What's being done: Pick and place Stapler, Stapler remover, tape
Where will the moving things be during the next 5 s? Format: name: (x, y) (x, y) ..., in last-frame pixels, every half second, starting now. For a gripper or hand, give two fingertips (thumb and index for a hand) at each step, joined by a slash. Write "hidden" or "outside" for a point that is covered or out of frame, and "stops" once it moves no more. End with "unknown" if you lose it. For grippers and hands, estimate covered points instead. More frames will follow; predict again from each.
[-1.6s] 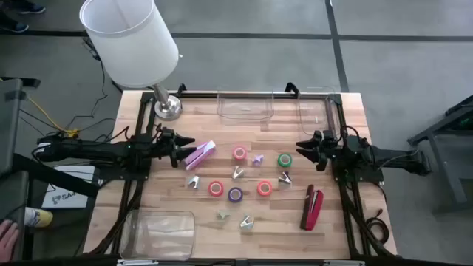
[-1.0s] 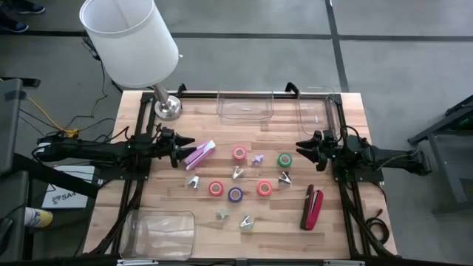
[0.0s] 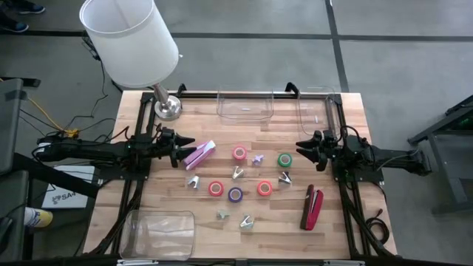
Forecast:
robot's right gripper: (296, 150)/(295, 144) (296, 150)/(295, 144) (296, 150)/(295, 144) (296, 150)/(295, 144) (296, 150)/(295, 145) (295, 152)/(295, 148) (294, 152)/(295, 149) (293, 150)/(297, 149) (293, 149)/(299, 148) (291, 155)/(303, 154) (287, 160)/(299, 158)

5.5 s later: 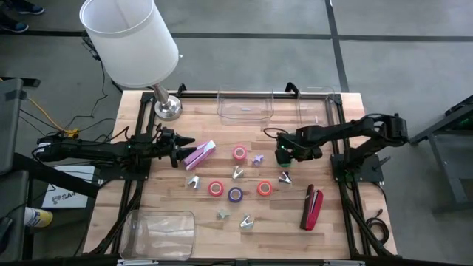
green tape roll: (285, 160) (286, 160) (288, 162) (292, 153) (296, 138) (307, 124) (314, 114) (311, 103) (307, 100) (307, 102) (308, 107)
hand on the right: outside outside outside outside outside outside outside (347, 264)/(353, 242) (343, 255)/(345, 231) (338, 248)/(339, 226) (338, 246)/(338, 224)
robot's right gripper: (287, 161)/(299, 160) (290, 160)/(297, 159) (292, 164)/(295, 163) (292, 164)/(294, 163) (291, 147)/(292, 147) (316, 123)/(318, 123) (318, 115)/(320, 114) (315, 104)/(317, 104) (311, 101)/(312, 102) (309, 106)/(312, 107) (309, 105)/(314, 108)

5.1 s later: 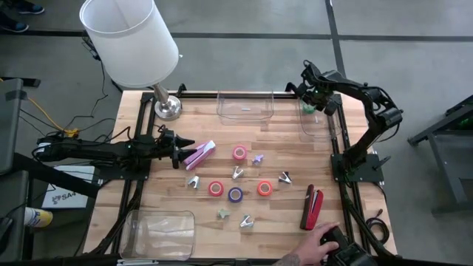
hand on the right: (338, 245)/(338, 224) (340, 252)/(342, 237) (341, 260)/(346, 250) (343, 265)/(349, 260) outside outside outside outside outside outside outside
robot's right gripper: (309, 105)/(314, 109) (309, 100)/(317, 104) (307, 98)/(316, 100) (299, 107)/(308, 106) (296, 119)/(304, 115) (292, 135)/(299, 129) (289, 159)/(293, 151) (281, 190)/(278, 180) (271, 199)/(266, 191) stops

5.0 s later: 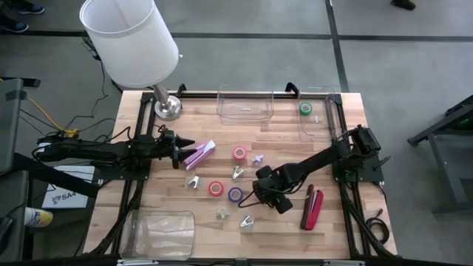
orange tape roll: hidden hidden hidden hidden hidden (315, 115) (313, 115) (309, 120) stops
hand on the right: outside outside outside outside outside (324, 265)/(331, 248) (322, 258)/(330, 241) (322, 253)/(330, 236) (327, 259)/(335, 244) outside outside
robot's right gripper: (270, 199)/(265, 191) (268, 196)/(267, 194) (270, 180)/(270, 179) (286, 137)/(287, 136) (300, 116)/(301, 115) (308, 114)/(309, 113) (307, 116)/(308, 116) (304, 118)/(308, 117) (302, 116)/(308, 115) (293, 120)/(298, 117) (290, 137)/(294, 132)

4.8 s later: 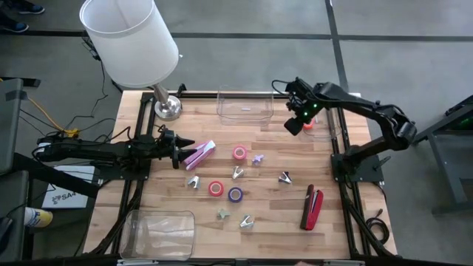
robot's right gripper: (290, 130)/(294, 126) (288, 149)/(294, 142) (292, 176)/(298, 166) (293, 186)/(304, 181) (303, 196)/(316, 196) (308, 204)/(322, 205) (308, 201)/(322, 202) (306, 208)/(322, 208) (299, 216)/(317, 217) (300, 213)/(314, 213) (300, 213)/(310, 212)

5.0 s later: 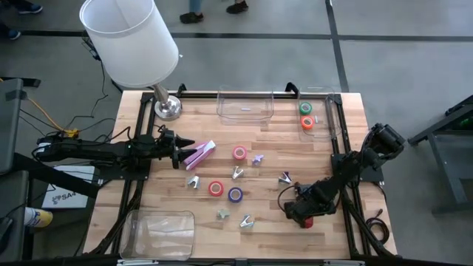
red and black stapler: (304, 205) (298, 200) (294, 197) (278, 183) (261, 169) (249, 160) (240, 154) (232, 149) (229, 143) (228, 138) (228, 136)
robot's left gripper: (194, 143)/(196, 151) (194, 143)/(196, 151) (194, 143)/(196, 151) (194, 143)/(196, 151) (194, 143)/(196, 151) (196, 144)/(197, 152) (194, 129)/(191, 140) (209, 126)/(205, 139) (220, 127)/(216, 140) (222, 122)/(217, 139) (223, 115)/(221, 131)
robot's right gripper: (300, 213)/(310, 212) (296, 207)/(305, 206) (292, 211)/(301, 207) (280, 200)/(287, 193) (262, 178)/(268, 170) (247, 171)/(251, 161) (227, 167)/(228, 157) (227, 164)/(222, 155) (223, 156)/(222, 147) (223, 150)/(223, 141) (223, 149)/(223, 139)

